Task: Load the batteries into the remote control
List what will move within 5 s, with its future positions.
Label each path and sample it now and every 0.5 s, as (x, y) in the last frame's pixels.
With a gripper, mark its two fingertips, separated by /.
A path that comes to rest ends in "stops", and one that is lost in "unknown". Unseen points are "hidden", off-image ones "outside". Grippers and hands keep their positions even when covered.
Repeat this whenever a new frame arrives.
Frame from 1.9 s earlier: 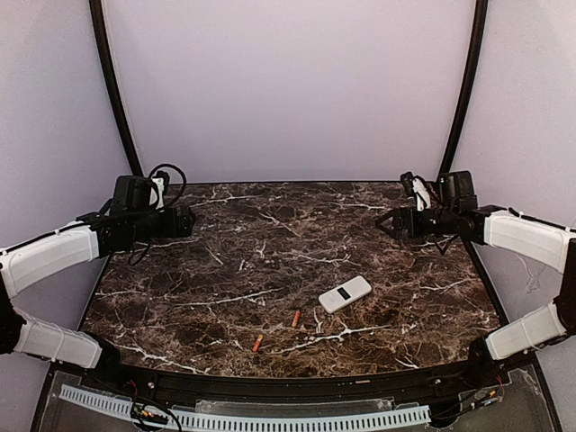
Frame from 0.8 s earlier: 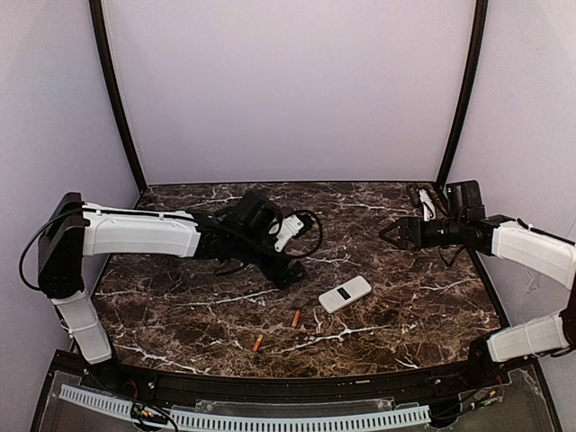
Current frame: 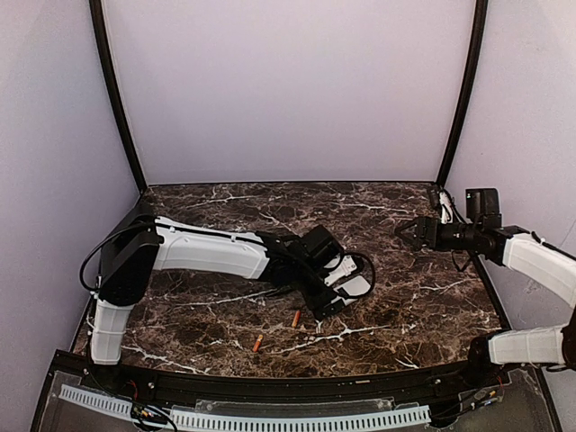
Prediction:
white remote control: (345, 294) (345, 294) (343, 289) (336, 262) (328, 242) (324, 234) (320, 230) (320, 229) (320, 229) (320, 218) (315, 218)
white battery cover: hidden hidden hidden hidden hidden hidden hidden hidden (304, 247) (301, 236) (297, 236)
robot's left gripper: (323, 279)/(339, 311) (330, 285)/(343, 311) (329, 285)/(339, 303) (315, 259)/(328, 276) (313, 233)/(330, 250) (308, 233)/(325, 250) (301, 231)/(319, 247) (303, 232)/(321, 247) (280, 219)/(311, 241) (277, 235)/(297, 235) (289, 233)/(301, 231)
robot's right gripper: (397, 231)/(416, 235) (398, 230)/(416, 234) (396, 231)/(411, 236) (387, 236)/(399, 246) (356, 236)/(367, 247) (335, 228)/(344, 238) (329, 222)/(335, 230) (324, 218)/(325, 221) (324, 217)/(325, 219) (327, 207)/(328, 208) (322, 206)/(322, 208)

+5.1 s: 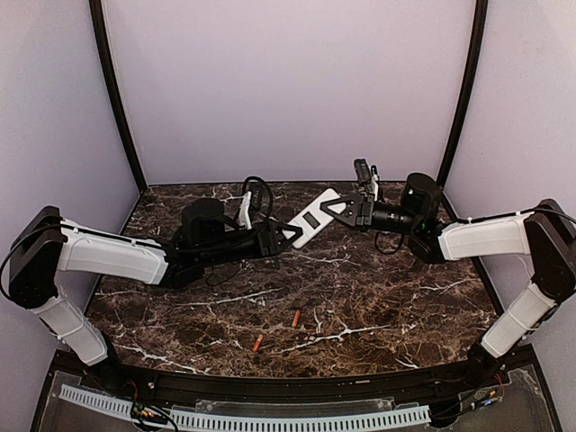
white remote control: (314, 218) (317, 215) (318, 212) (319, 212) (321, 209) (321, 209) (322, 211) (323, 214) (331, 214) (341, 215) (348, 219)
white battery cover: (295, 237) (297, 234) (298, 230) (299, 230) (301, 226) (301, 226) (301, 228) (300, 232) (297, 230) (288, 242) (275, 268)
robot's left gripper: (291, 233)/(300, 230) (295, 230)/(300, 228) (293, 229)/(301, 228) (294, 230)/(299, 228) (294, 230)/(297, 229) (295, 230)/(300, 229) (297, 230)/(301, 228) (297, 230)/(301, 229) (297, 229)/(298, 229) (273, 230)/(273, 229) (273, 266)/(274, 265)
robot's right gripper: (321, 207)/(322, 208) (323, 203)/(323, 204) (325, 200)/(325, 201) (327, 200)/(328, 201) (329, 197)/(330, 198) (329, 197)/(330, 198) (329, 202)/(331, 203) (329, 204)/(331, 205) (332, 204)/(334, 205) (355, 198)/(357, 199) (354, 208)/(356, 209)

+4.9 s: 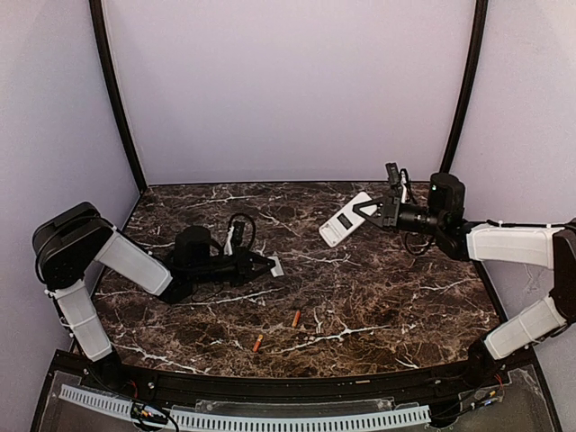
white remote control: (347, 219) (348, 221) (348, 230) (347, 238) (326, 236) (322, 233) (323, 256) (320, 283) (316, 295) (321, 286) (325, 286)
white battery cover: (275, 266) (273, 280) (269, 289) (264, 298) stops
robot's left gripper: (273, 264)/(273, 263) (271, 278)/(274, 276) (256, 286)/(264, 280) (262, 249)/(275, 253) (289, 247)/(298, 253) (296, 243)/(298, 245) (293, 258)/(294, 261) (292, 275)/(293, 279) (290, 285)/(290, 289) (294, 277)/(295, 281) (282, 261)/(290, 280)
robot's right gripper: (354, 208)/(356, 210) (355, 209)/(356, 210) (355, 212)/(356, 213) (354, 227)/(354, 227) (333, 223)/(333, 223) (328, 220)/(328, 220) (337, 233)/(337, 231) (346, 267)/(345, 263) (332, 281)/(332, 277) (329, 291)/(330, 288) (331, 290)/(332, 289)

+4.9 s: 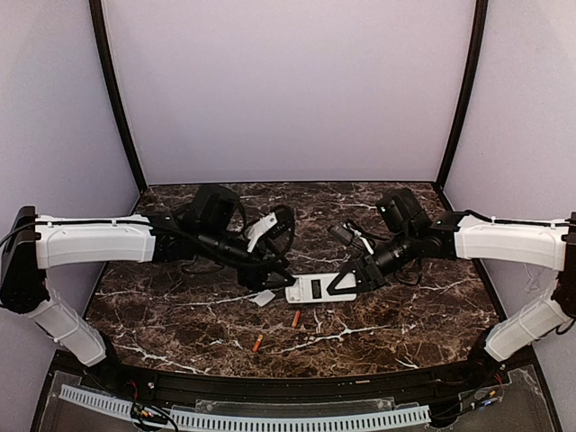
white remote control: (321, 288) (353, 273) (361, 275) (366, 275) (368, 275) (368, 274) (358, 273) (339, 274) (330, 271) stops
orange battery: (296, 318) (296, 318) (296, 318) (296, 318) (295, 318) hidden hidden hidden (302, 252) stops
robot's left gripper: (288, 265)/(293, 282) (261, 267)/(279, 281) (290, 294)/(303, 301) (294, 306)/(305, 312) (294, 311)/(303, 317) (292, 313)/(295, 316) (281, 292)/(283, 295) (286, 248)/(289, 251) (301, 249)/(304, 251) stops
robot's right gripper: (330, 291)/(330, 289) (360, 276)/(362, 276) (369, 279)/(371, 278) (372, 278)/(374, 278) (374, 279)/(376, 278) (374, 278)/(376, 278) (367, 272)/(369, 272) (347, 279)/(349, 279) (336, 276)/(338, 277) (334, 274)/(335, 275) (333, 270)/(334, 272)

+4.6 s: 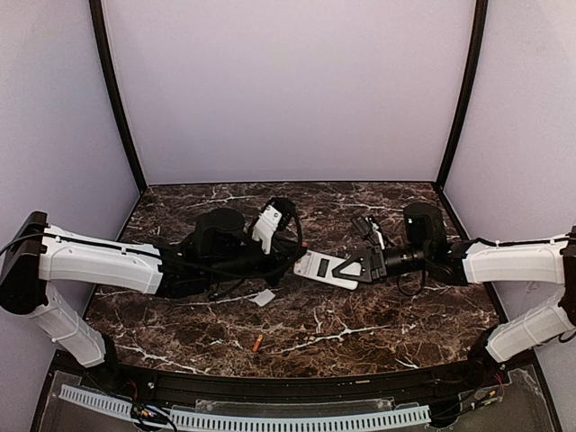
white remote control: (327, 269) (327, 268) (327, 267) (327, 269) (327, 276) (328, 289) (328, 307) (328, 317) (327, 320) stops
orange battery: (303, 250) (303, 253) (303, 256) (303, 260) (301, 269) (300, 284) (302, 305) (302, 316) (302, 319) stops
robot's left gripper: (302, 247)/(305, 249) (302, 249)/(305, 251) (300, 248)/(305, 253) (293, 247)/(303, 255) (287, 245)/(303, 264) (284, 266)/(288, 285) (288, 298)/(289, 316) (294, 302)/(295, 314) (296, 310)/(296, 320) stops
robot's right gripper: (334, 274)/(335, 274) (333, 270)/(334, 271) (333, 269)/(334, 271) (333, 271)/(334, 272) (335, 279)/(336, 279) (335, 291)/(336, 291) (337, 313)/(338, 313) (334, 321)/(336, 320) stops

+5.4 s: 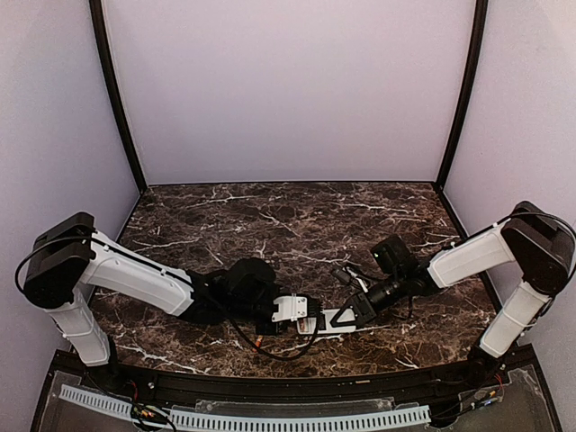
orange battery: (301, 322) hidden hidden hidden (254, 343) (244, 340) (240, 338) (249, 338) (258, 338) (266, 337) (265, 336)
orange battery: (257, 343) (257, 343) (257, 343) (255, 343) (249, 342) (240, 339) (234, 339) (242, 337) (249, 336) (256, 334) hidden
robot's left gripper: (301, 312)/(301, 318) (302, 314)/(302, 319) (301, 321)/(301, 326) (298, 312)/(298, 325) (274, 309)/(273, 331) (241, 320)/(240, 339) (229, 323)/(227, 343) (237, 323)/(236, 342) (243, 324)/(241, 339) (259, 323)/(255, 338) (258, 330)/(256, 336)

